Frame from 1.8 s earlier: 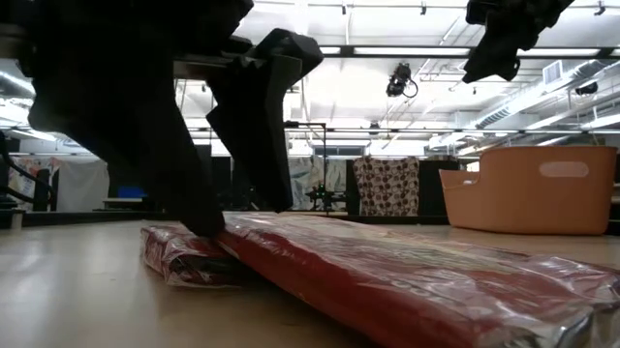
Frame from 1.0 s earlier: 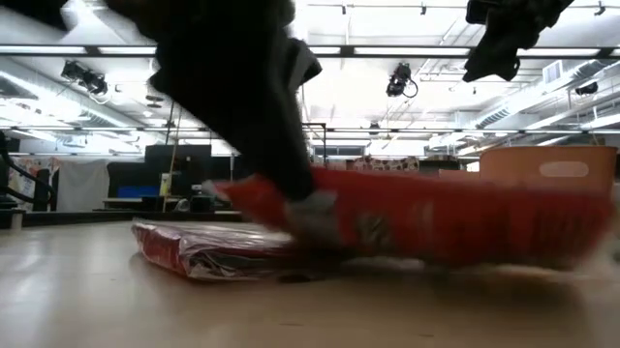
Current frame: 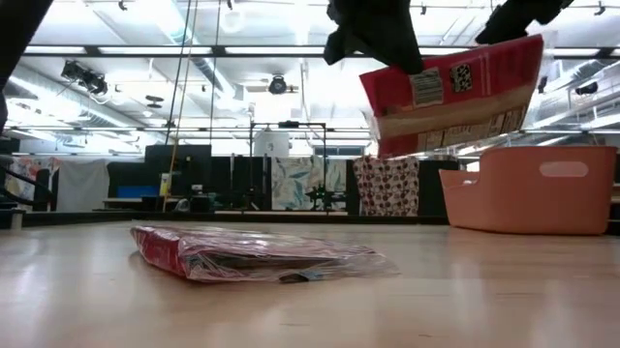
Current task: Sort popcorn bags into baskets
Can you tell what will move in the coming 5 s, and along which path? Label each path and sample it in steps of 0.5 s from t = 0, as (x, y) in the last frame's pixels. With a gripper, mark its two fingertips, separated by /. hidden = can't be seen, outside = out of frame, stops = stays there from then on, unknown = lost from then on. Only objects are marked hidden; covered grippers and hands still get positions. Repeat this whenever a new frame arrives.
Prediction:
red plastic-wrapped popcorn bag: (451, 97) (451, 73) (456, 55) (464, 44) (483, 77) (505, 110) (509, 127) (522, 154) (529, 178) (531, 186) (531, 186)
robot's left gripper: (416, 74)/(417, 73) (427, 44)/(427, 44) (427, 32)/(428, 31) (444, 13)/(444, 13) (436, 25)/(446, 11) (409, 54)/(425, 32) (405, 60)/(420, 40) (358, 72)/(372, 53) (311, 104)/(320, 89) (259, 136)/(260, 117) (230, 145)/(197, 135)
robot's right gripper: (487, 29)/(477, 43) (530, 5)/(501, 25) (515, 23)/(491, 37) (507, 29)/(490, 38) (520, 42)/(517, 44) (523, 97)/(523, 97) (518, 111)/(518, 110) (536, 153)/(534, 151) (541, 140)/(539, 138) (492, 90)/(493, 100) (489, 59)/(489, 74)

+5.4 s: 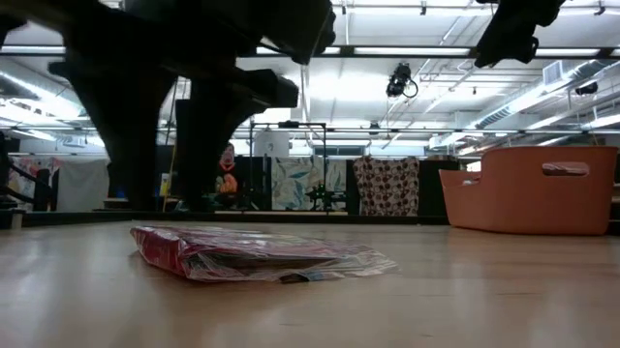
red plastic-wrapped popcorn bag: (252, 254) (231, 249) (245, 210) (259, 171) (273, 131) (330, 102) (381, 77) (406, 64) (414, 57) (433, 60) (464, 76)
robot's left gripper: (188, 206)/(141, 210) (147, 239)/(100, 249) (142, 247)/(113, 255) (136, 215)/(135, 215) (223, 105)/(223, 104) (323, 64)/(323, 64) (351, 51)/(351, 51) (385, 35)/(385, 35) (392, 28)/(392, 28) (399, 23)/(399, 22) (347, 32)/(352, 21)
robot's right gripper: (478, 53)/(477, 67) (478, 53)/(477, 67) (477, 52)/(477, 67) (475, 50)/(474, 64) (468, 39)/(465, 55) (466, 11)/(456, 30) outside/(438, 1) outside/(425, 5) (447, 10)/(430, 23) (449, 21)/(443, 25) (467, 51)/(464, 53)

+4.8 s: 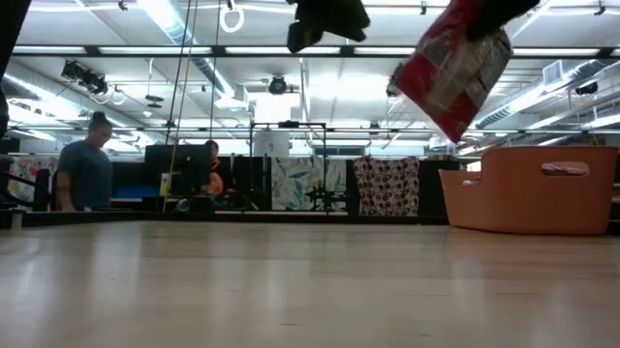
red plastic-wrapped popcorn bag: (454, 68) (479, 89) (504, 104) (513, 120) (513, 144) (514, 158) (529, 161) (532, 173) stops
robot's left gripper: (365, 39)/(370, 29) (330, 40)/(334, 32) (318, 52)/(321, 45) (301, 69)/(303, 63) (275, 70)/(276, 63) (243, 79)/(244, 73) (225, 79)/(227, 71) (227, 58)/(228, 52) (230, 53)/(230, 49) (230, 53)/(230, 49) (225, 43)/(225, 41)
robot's right gripper: (466, 38)/(463, 40) (473, 68)/(472, 68) (500, 88)/(500, 87) (506, 97)/(506, 95) (507, 117)/(506, 115) (516, 153)/(515, 150) (530, 161)/(527, 157) (544, 139)/(541, 138) (482, 60)/(481, 77) (482, 44)/(481, 62) (495, 24)/(491, 43)

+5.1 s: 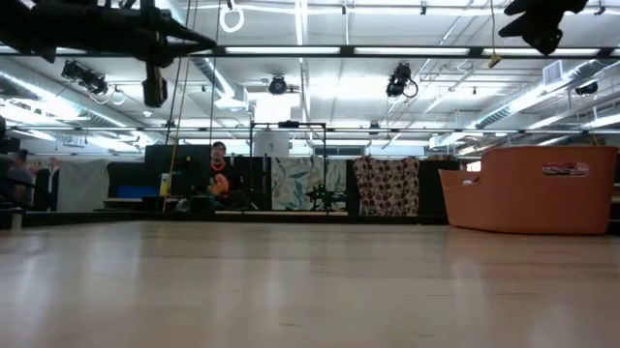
robot's left gripper: (219, 44)/(219, 43) (203, 79)/(203, 78) (197, 96)/(197, 95) (191, 131)/(192, 130) (171, 177)/(172, 176) stops
robot's right gripper: (502, 16)/(497, 37) (492, 34)/(489, 57) (490, 53)/(486, 77) (475, 77)/(473, 99) (467, 106)/(468, 124) (468, 118)/(466, 119) stops

